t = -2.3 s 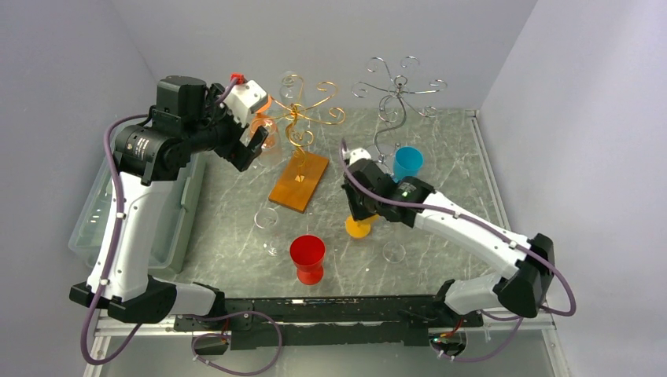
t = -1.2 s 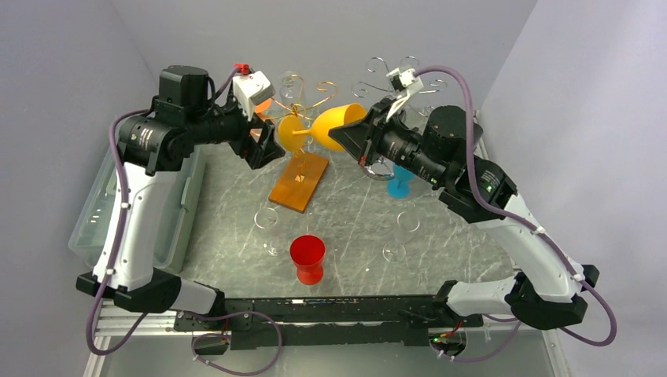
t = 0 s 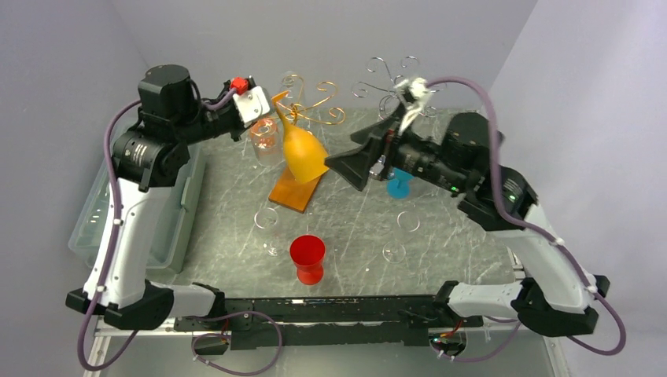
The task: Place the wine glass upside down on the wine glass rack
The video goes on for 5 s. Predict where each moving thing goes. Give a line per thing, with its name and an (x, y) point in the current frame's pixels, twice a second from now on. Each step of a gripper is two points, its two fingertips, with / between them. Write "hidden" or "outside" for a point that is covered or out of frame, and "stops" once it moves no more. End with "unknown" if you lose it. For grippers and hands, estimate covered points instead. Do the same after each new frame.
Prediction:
yellow wine glass: (300, 143) (302, 141) (321, 147) (334, 153) (324, 151) (313, 149) (305, 148) (303, 156) (307, 161) stops
robot's left gripper: (273, 105)/(273, 106) (279, 100)/(280, 102) (277, 80)/(292, 123) (258, 98)/(279, 133) (250, 102)/(273, 136) (248, 104)/(272, 136) (242, 103)/(268, 131) (237, 99)/(264, 126) stops
robot's right gripper: (323, 158)/(347, 136) (290, 177)/(309, 158) (313, 177)/(332, 160) (326, 176)/(346, 164) (314, 179)/(332, 167) (304, 178)/(321, 165) (298, 178)/(313, 163) (300, 190)/(312, 171) (303, 191)/(315, 171) (306, 192)/(323, 169) (309, 195)/(327, 173)

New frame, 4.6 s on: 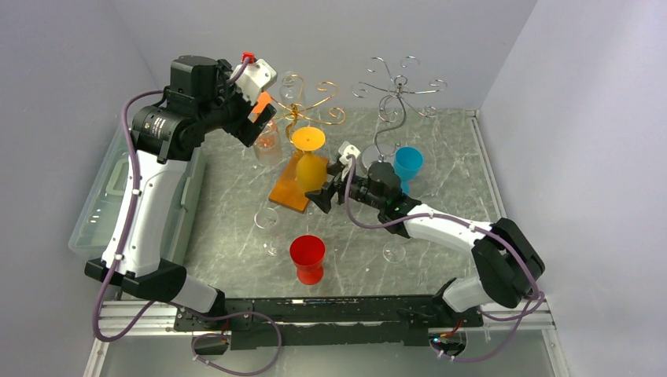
yellow wine glass: (311, 162) (311, 160) (309, 158) (310, 157) (310, 157) (308, 157) (298, 160) (285, 169) (278, 174) (282, 171) (287, 168)
clear wine glass: (267, 145) (267, 145) (267, 145) (267, 145) (267, 145) (266, 144) (258, 140) (249, 144) (244, 145) (249, 141) (253, 137)
robot's left gripper: (235, 97)/(263, 125) (237, 96)/(265, 124) (255, 86)/(281, 113) (274, 85)/(295, 110) (278, 92)/(295, 114) (278, 94)/(292, 113) (274, 94)/(287, 111) (275, 78)/(288, 95) (276, 74)/(290, 91) (277, 75)/(291, 93) (271, 70)/(288, 92)
robot's right gripper: (306, 193)/(323, 170) (313, 195)/(331, 173) (345, 137)/(365, 124) (342, 103)/(355, 101) (339, 112)/(347, 110) (339, 114)/(342, 114) (332, 119)/(335, 118) (324, 128)/(327, 128) (321, 126)/(325, 126) (326, 129)/(343, 130) (332, 128)/(348, 129)

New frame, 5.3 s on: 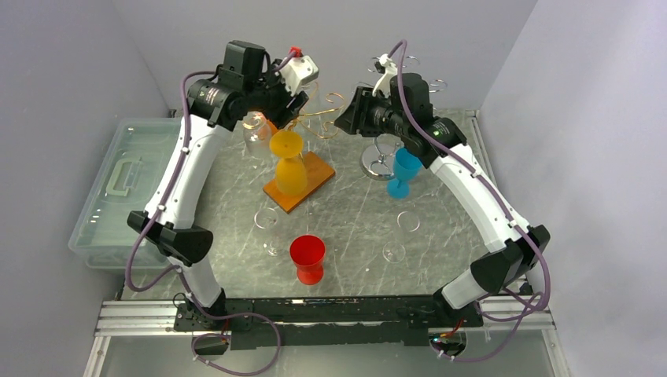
robot's left gripper: (285, 97)/(298, 115) (288, 103)/(298, 117) (288, 108)/(296, 119) (288, 108)/(295, 117) (291, 105)/(297, 114) (295, 110)/(301, 118) (288, 98)/(300, 115) (283, 98)/(296, 114) (284, 109)/(297, 122) (287, 111)/(299, 123) (292, 115)/(300, 123)
robot's right gripper: (336, 122)/(348, 122) (334, 123)/(339, 124) (333, 127)/(333, 127) (331, 126)/(332, 127) (330, 128)/(331, 128) (327, 136)/(337, 138) (345, 112)/(354, 113) (336, 102)/(345, 102) (342, 101)/(352, 102) (343, 104)/(350, 104) (341, 106)/(344, 106)

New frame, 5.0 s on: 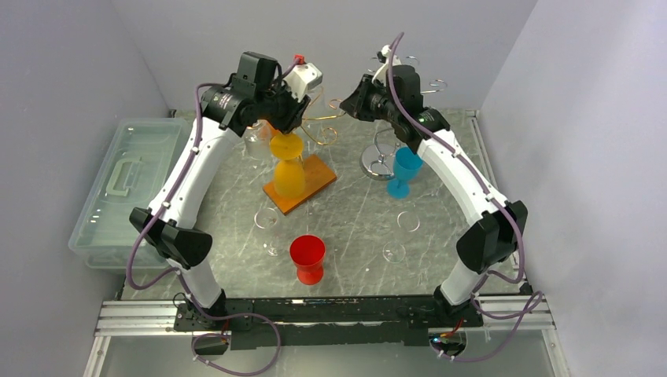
yellow wine glass: (289, 168) (281, 159) (274, 152) stops
clear wine glass: (269, 229) (269, 229) (269, 229) (269, 229) (269, 229) (269, 229) (269, 229) (269, 229) (270, 228) (263, 227) (286, 193)
orange wine glass: (270, 116) (282, 108) (285, 103) stops
clear wine glass: (257, 137) (260, 128) hidden hidden (258, 119) hidden (258, 115) stops
robot's left gripper: (292, 115)/(300, 123) (293, 110)/(298, 116) (291, 104)/(296, 110) (289, 102)/(296, 109) (272, 90)/(290, 110) (252, 80)/(278, 109) (227, 123)/(256, 152) (220, 136)/(250, 162) (212, 132)/(243, 156) (208, 123)/(240, 148) (212, 119)/(246, 147)
robot's right gripper: (341, 106)/(344, 106) (345, 111)/(347, 112) (342, 110)/(344, 111) (341, 110)/(344, 111) (334, 117)/(345, 119) (339, 127)/(369, 129) (290, 192)/(320, 178) (275, 213)/(295, 201) (269, 213)/(284, 204) (275, 215)/(276, 214) (290, 186)/(293, 184)

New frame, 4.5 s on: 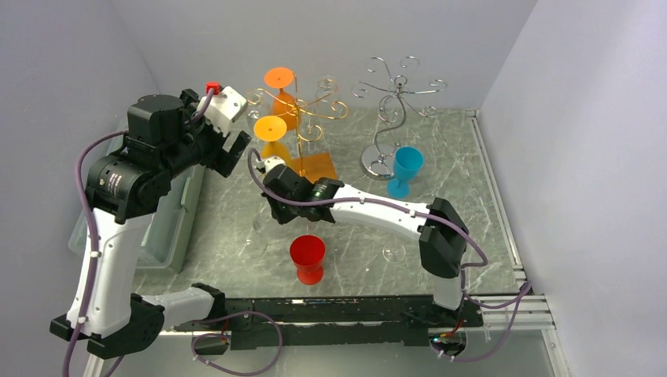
clear wine glass: (263, 227) (286, 193) (307, 162) (311, 154) (314, 149) (306, 151) (297, 159) (292, 147) (308, 146) (330, 146) (332, 140)
robot's left gripper: (208, 123)/(240, 148) (212, 119)/(246, 147) (241, 130)/(267, 160) (265, 137)/(285, 161) (279, 142)/(280, 142) (269, 115)/(269, 116) (265, 112)/(265, 113) (265, 108)/(265, 109) (261, 87)/(275, 129) (255, 84)/(278, 127) (253, 109)/(276, 147)
robot's right gripper: (275, 215)/(277, 214) (291, 184)/(294, 183) (332, 151)/(334, 150) (347, 138)/(350, 137) (339, 144)/(341, 142) (329, 170)/(360, 149) (328, 171)/(351, 143) (288, 178)/(304, 152) (299, 180)/(313, 161) (325, 177)/(343, 163) (325, 165)/(343, 153)

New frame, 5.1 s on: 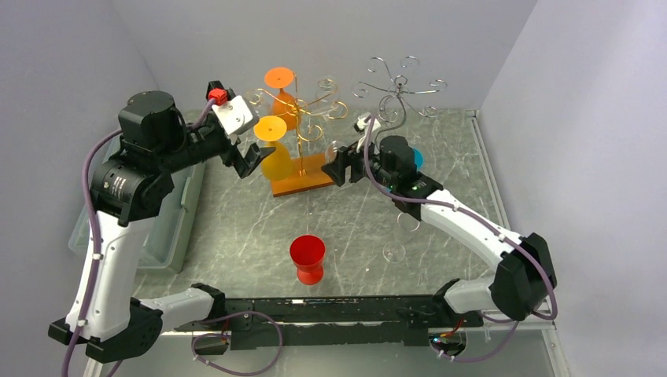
clear wine glass: (330, 139) (321, 139) (312, 139) (310, 139) (309, 142) (312, 150) (317, 156) (315, 150) (312, 145) (315, 145) (318, 145)
robot's left gripper: (253, 109)/(275, 148) (250, 110)/(273, 147) (251, 111)/(274, 148) (246, 108)/(271, 142) (244, 107)/(270, 140) (243, 104)/(269, 137) (243, 104)/(269, 136) (242, 104)/(269, 136) (243, 105)/(270, 137) (248, 104)/(274, 136) (268, 102)/(290, 131)
robot's right gripper: (323, 166)/(341, 155) (314, 164)/(330, 153) (307, 165)/(321, 153) (303, 163)/(315, 149) (301, 165)/(312, 149) (303, 175)/(313, 157) (307, 177)/(318, 160) (308, 175)/(320, 158) (301, 167)/(312, 149) (305, 168)/(316, 149) (307, 166)/(318, 148)

